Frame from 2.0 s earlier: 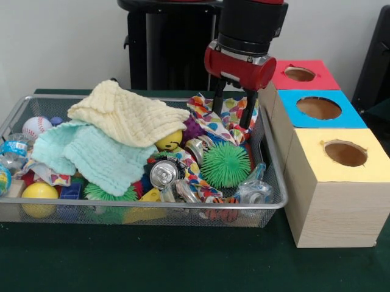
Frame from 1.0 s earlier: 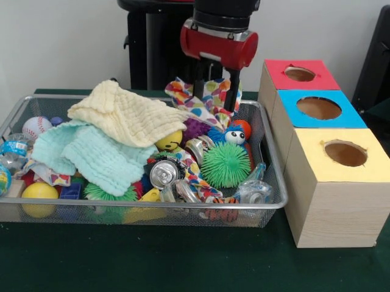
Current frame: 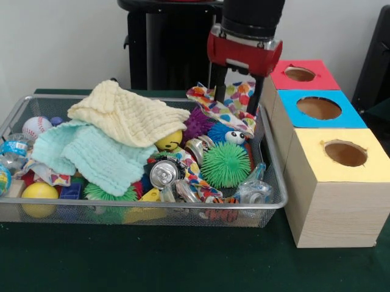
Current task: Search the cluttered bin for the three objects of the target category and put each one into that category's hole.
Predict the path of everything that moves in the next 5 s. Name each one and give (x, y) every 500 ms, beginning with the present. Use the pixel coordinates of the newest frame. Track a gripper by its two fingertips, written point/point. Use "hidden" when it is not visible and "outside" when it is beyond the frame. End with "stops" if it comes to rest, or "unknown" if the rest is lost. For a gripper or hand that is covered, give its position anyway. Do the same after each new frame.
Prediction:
polka-dot wrapper: (224, 106) (240, 137) (250, 115) (246, 95) (236, 102) (252, 112) (249, 139) (246, 152) stops
gripper: (242, 112)/(218, 105) (255, 143)/(233, 136) (258, 125)/(238, 113) (262, 100)/(241, 84) (247, 114)/(229, 98) (256, 123)/(238, 108) (286, 125)/(268, 110) (303, 121)/(288, 107) (301, 120)/(287, 107) (239, 118)/(222, 101) (221, 100)/(201, 84)

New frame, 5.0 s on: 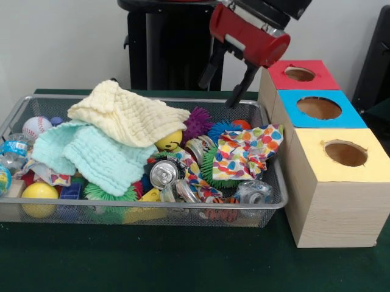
gripper: (221, 100)/(201, 84) (232, 93)/(213, 81) (213, 98)/(197, 87) (183, 77)/(169, 67) (157, 46)/(146, 38) (124, 23)/(112, 14) (106, 33)/(92, 24) (105, 73)/(89, 63) (121, 105)/(103, 95) (132, 141)/(111, 133) (99, 153)/(77, 144)

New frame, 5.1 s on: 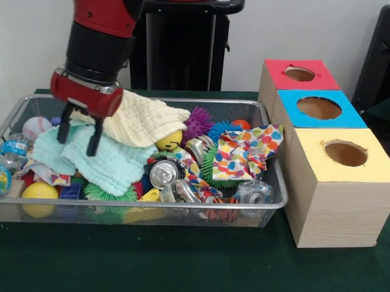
mint green cloth: (94, 155) (96, 155) (104, 153) (121, 146) (146, 137) (182, 128) (206, 125) (202, 120) (205, 125) stops
cream cloth: (128, 114) (129, 114) (134, 114) (148, 113) (163, 110) (172, 103) (183, 100) (175, 96) (180, 108) (172, 111) (172, 111)
yellow smiley ball: (168, 137) (168, 137) (169, 137) (173, 134) (185, 127) (225, 110) (244, 109) (247, 108) stops
gripper: (81, 153)/(59, 143) (56, 157)/(38, 146) (93, 150)/(76, 141) (123, 148)/(105, 140) (157, 145)/(139, 138) (204, 136)/(186, 130) (233, 136)/(216, 130) (219, 123)/(201, 116) (203, 81)/(184, 72) (190, 40)/(170, 29) (121, 38)/(103, 27)

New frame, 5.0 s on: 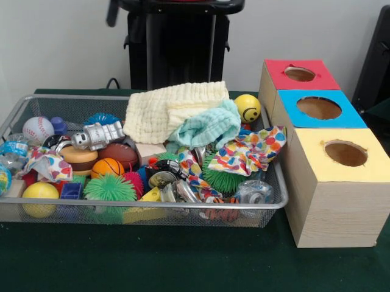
polka-dot wrapper: (46, 165) (46, 165) (46, 165) (46, 165) (46, 165) (46, 165) (46, 165) (46, 165) (44, 167) (48, 165) (52, 157)
silver toy robot: (99, 136) (99, 136) (99, 136) (102, 136) (108, 137) (108, 141) stops
gripper: (128, 37)/(109, 25) (35, 57)/(21, 45) (18, 78)/(7, 65) (59, 116)/(45, 105) (87, 140)/(69, 130) (91, 155)/(71, 145) (74, 162)/(54, 151) (46, 162)/(25, 150) (43, 172)/(24, 159) (49, 172)/(30, 160) (46, 166)/(46, 166)

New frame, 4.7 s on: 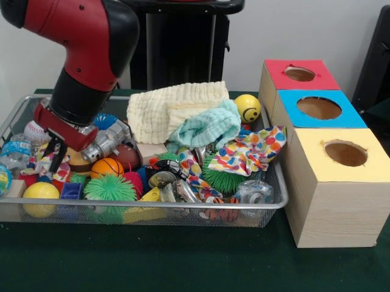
mint green cloth: (206, 126) (206, 126) (206, 126) (206, 126) (207, 126) (209, 127) (214, 131) (212, 131) (210, 129) stops
polka-dot wrapper: (48, 164) (56, 153) (73, 132) (110, 118) (148, 129) (180, 130) (204, 131) (196, 129) (161, 122) (129, 135) (119, 146)
silver toy robot: (107, 141) (107, 141) (107, 141) (107, 142) (106, 143) (101, 137) stops
gripper: (46, 168)/(41, 165) (46, 165)/(46, 165) (69, 124)/(69, 124) (106, 108)/(106, 108) (143, 132)/(143, 132) (177, 130)/(177, 130) (206, 134)/(203, 132) (213, 139)/(199, 129) (171, 132)/(157, 120) (104, 119)/(93, 107) (46, 118)/(38, 105)

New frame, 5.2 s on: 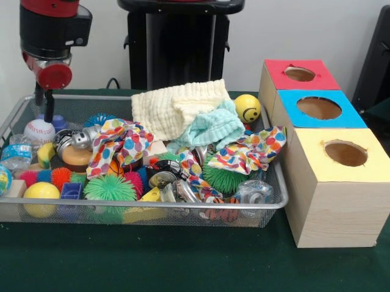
gripper: (44, 117)/(35, 105) (45, 121)/(34, 108) (51, 144)/(36, 131) (55, 158)/(39, 145) (54, 163)/(38, 150) (46, 169)/(29, 156) (46, 183)/(28, 170) (47, 187)/(29, 174) (46, 191)/(29, 179) (35, 187)/(34, 185) (35, 186)/(35, 186)

